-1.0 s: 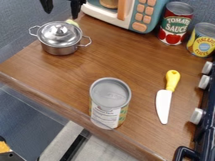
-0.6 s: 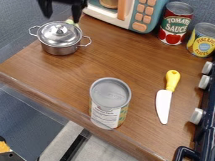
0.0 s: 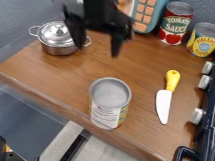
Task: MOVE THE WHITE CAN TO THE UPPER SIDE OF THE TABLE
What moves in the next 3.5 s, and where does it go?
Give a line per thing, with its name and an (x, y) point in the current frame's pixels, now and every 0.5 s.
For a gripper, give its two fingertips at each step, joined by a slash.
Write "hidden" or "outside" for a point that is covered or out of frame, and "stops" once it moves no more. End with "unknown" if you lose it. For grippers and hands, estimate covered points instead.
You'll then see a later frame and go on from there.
white-labelled can with grey lid: (110, 103) (110, 103) (110, 103) (110, 103) (112, 94) (118, 74) (129, 56) (133, 42)
black robot gripper: (80, 49)/(115, 57) (80, 91)/(115, 104) (73, 110)/(108, 126) (77, 121)/(110, 139) (83, 106)/(115, 121) (93, 84)/(123, 96) (107, 68)/(134, 78) (114, 54)/(139, 62)

